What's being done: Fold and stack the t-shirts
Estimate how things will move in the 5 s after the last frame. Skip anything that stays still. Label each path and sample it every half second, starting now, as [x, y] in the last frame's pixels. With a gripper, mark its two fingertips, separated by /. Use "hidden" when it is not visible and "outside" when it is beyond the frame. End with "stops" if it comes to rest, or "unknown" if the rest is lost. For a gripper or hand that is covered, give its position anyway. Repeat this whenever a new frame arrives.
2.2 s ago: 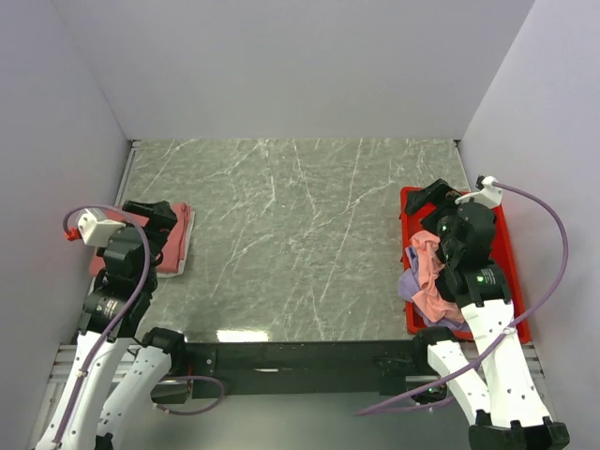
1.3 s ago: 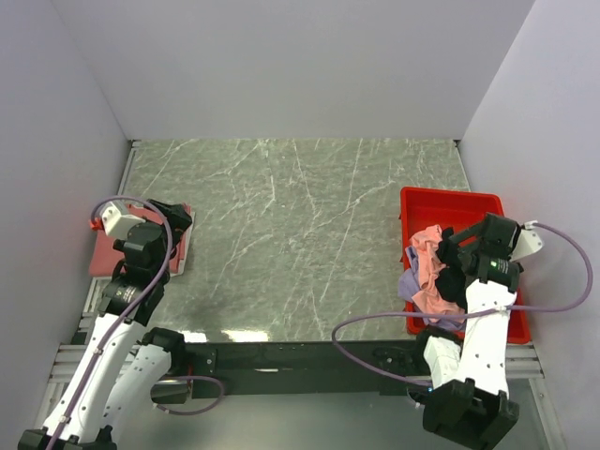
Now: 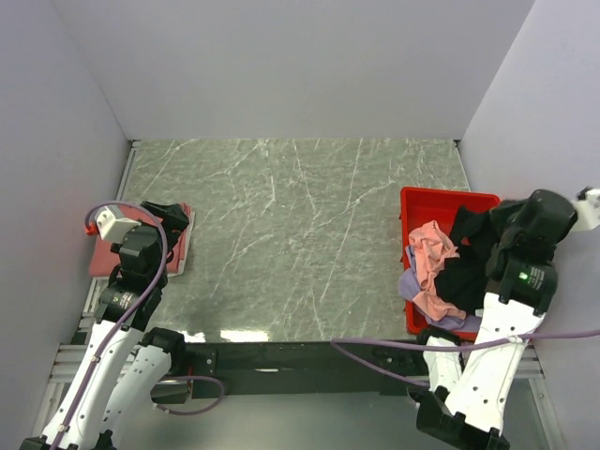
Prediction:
black t-shirt: [470, 262] [450, 206] [363, 177] [295, 181] [273, 224] [273, 224] [273, 224] [273, 224] [280, 207] [284, 186] [287, 193]
robot's left gripper: [158, 231]/[177, 205] [160, 231]/[180, 205] [165, 232]/[183, 206] [170, 239]/[187, 213] [205, 257]/[225, 235] [216, 273]/[236, 253] [225, 263]/[241, 249] [236, 251]/[236, 251] [215, 194]/[215, 194] [145, 89]/[145, 89] [119, 74]/[119, 74]
robot's right gripper: [507, 202]/[507, 203] [479, 86]/[480, 86] [325, 59]/[326, 59] [285, 77]/[285, 77] [307, 212]/[307, 212] [309, 214]/[310, 214] [311, 221]/[311, 221] [311, 223]/[312, 223] [322, 187]/[323, 187] [387, 103]/[388, 103] [424, 96]/[425, 95]

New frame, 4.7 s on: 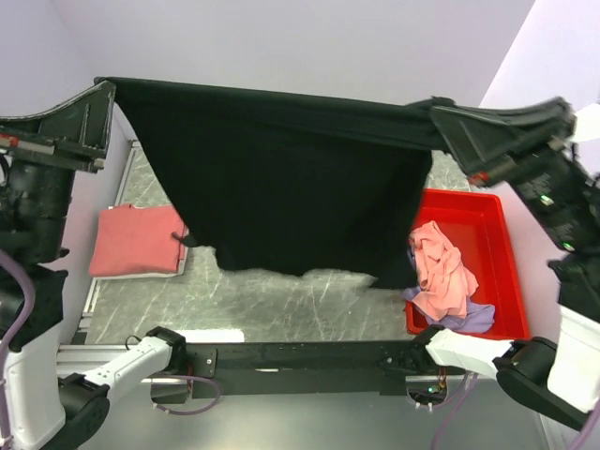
black t-shirt: [283, 178] [290, 183] [293, 127] [278, 141] [283, 229] [283, 229] [283, 229] [283, 229] [292, 238] stops
robot's left gripper: [109, 77]/[109, 77] [159, 51]/[159, 51] [169, 16]/[169, 16] [168, 152]/[168, 152] [159, 259]/[169, 236] [191, 241]/[211, 216] [225, 258]/[250, 240] [228, 270]/[254, 254] [259, 297]/[287, 286] [303, 300]/[331, 294] [297, 274]/[327, 272]
robot's right gripper: [427, 98]/[428, 98] [390, 63]/[390, 63] [355, 32]/[356, 32] [327, 163]/[328, 163] [308, 284]/[328, 273] [320, 222]/[348, 221] [346, 198]/[371, 205] [328, 236]/[354, 240] [320, 242]/[347, 246] [301, 206]/[324, 209] [300, 184]/[325, 185]

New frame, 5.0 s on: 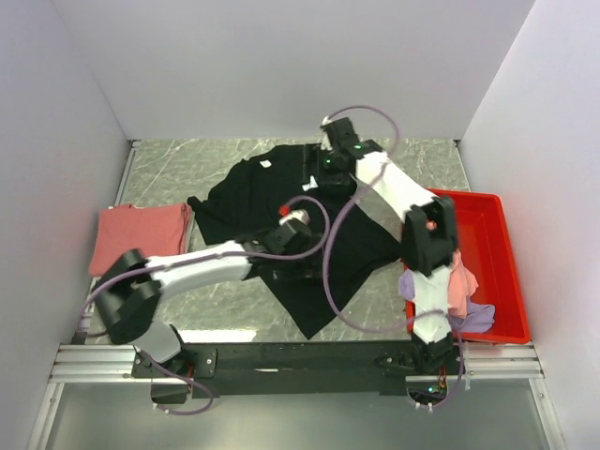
black t-shirt: [294, 234] [296, 231] [296, 231] [307, 218] [308, 213] [304, 214] [303, 214] [302, 214] [298, 213] stops
robot's left gripper: [297, 274]/[327, 272] [238, 227]/[265, 215] [234, 222]/[260, 210] [244, 224]/[267, 211] [289, 257]/[315, 247] [253, 250]/[281, 238] [242, 248]/[269, 235] [252, 234]/[279, 223] [232, 220]/[257, 206] [227, 222]/[252, 208] [208, 289]/[234, 270]
robot's right gripper: [300, 184]/[325, 185] [303, 266]/[331, 264] [302, 280]/[329, 280] [316, 244]/[341, 250] [335, 201]/[359, 208] [334, 200]/[361, 204] [327, 240]/[354, 241] [335, 241]/[363, 242] [325, 243]/[353, 242] [327, 251]/[355, 251] [336, 239]/[367, 241]

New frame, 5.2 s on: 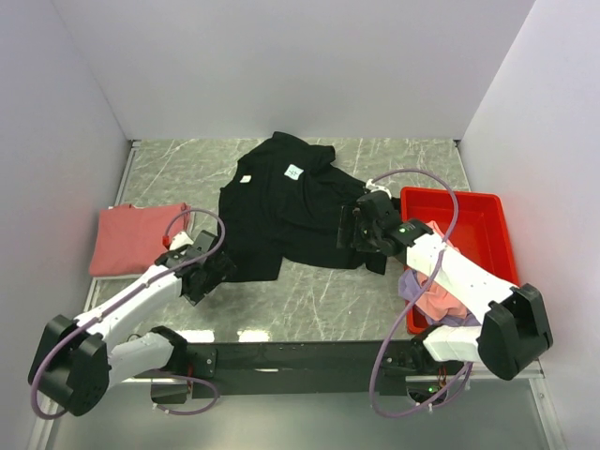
black t-shirt: [297, 213] [297, 213] [297, 213] [297, 213] [297, 214] [294, 216] [292, 217] [292, 217] [291, 218] [291, 220] [289, 224]
robot's left gripper: [203, 294]/[228, 272] [204, 290]/[224, 273] [209, 279]/[224, 268] [216, 278]/[224, 273] [216, 278]/[216, 278] [199, 272]/[199, 272] [198, 271]/[198, 271] [198, 271]/[198, 271] [196, 274]/[196, 274] [192, 276]/[192, 276] [190, 277]/[190, 277]
robot's right gripper: [338, 240]/[368, 243] [340, 238]/[370, 241] [341, 238]/[371, 242] [343, 241]/[373, 244] [344, 242]/[374, 246] [350, 271]/[379, 275] [359, 282]/[382, 285] [368, 281]/[374, 281] [372, 281]/[377, 281] [379, 280]/[380, 280] [383, 286]/[383, 286]

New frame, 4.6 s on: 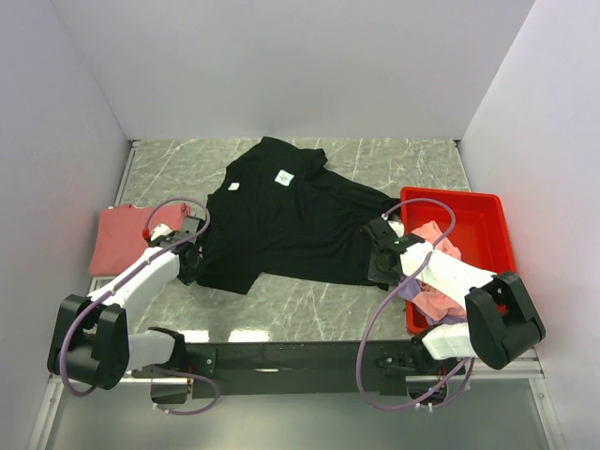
black t-shirt: [291, 220] [289, 224] [288, 227] [287, 227] [286, 210] [282, 175] [256, 205] [258, 242] [276, 256] [279, 250] [281, 245]
robot's left gripper: [192, 276]/[192, 276] [189, 277]/[189, 277] [185, 275]/[185, 275] [186, 274]/[186, 274] [192, 234]/[192, 234] [140, 115]/[140, 115] outside [33, 65]/[33, 65] [214, 138]/[214, 138] [215, 144]/[215, 144] [222, 145]/[222, 145]
robot's right gripper: [379, 280]/[379, 280] [382, 287]/[382, 287] [378, 294]/[382, 295] [378, 293]/[378, 293] [381, 230]/[381, 230] [442, 137]/[442, 137] [539, 143]/[539, 143] [477, 143]/[477, 143] [386, 161]/[386, 161] [372, 153]/[372, 153] [381, 158]/[381, 158]

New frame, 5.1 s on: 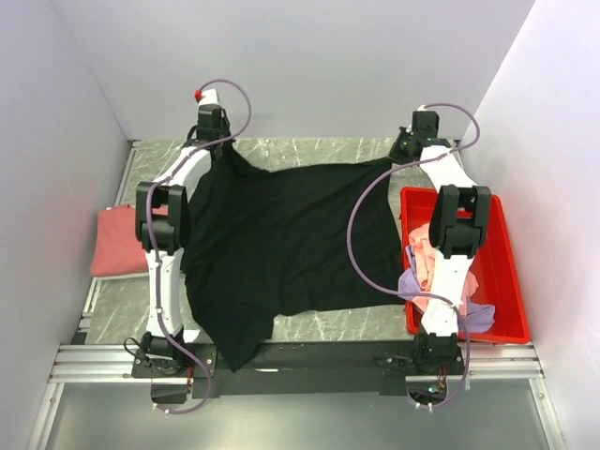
robot's left gripper: [226, 136]/[226, 136] [231, 143]/[231, 143] [220, 143]/[220, 143] [215, 169]/[215, 169] [214, 189]/[214, 189] [218, 203]/[218, 203] [215, 232]/[221, 228] [211, 213]/[237, 195] [212, 203]/[235, 186] [208, 188]/[228, 171] [203, 181]/[223, 164]
robot's right gripper: [388, 159]/[388, 159] [393, 151]/[393, 151] [393, 162]/[393, 162] [397, 164]/[397, 164] [399, 168]/[399, 168] [400, 169]/[400, 169] [399, 176]/[404, 178] [390, 164]/[413, 171] [362, 170]/[386, 175] [354, 184]/[377, 191] [356, 173]/[378, 179]

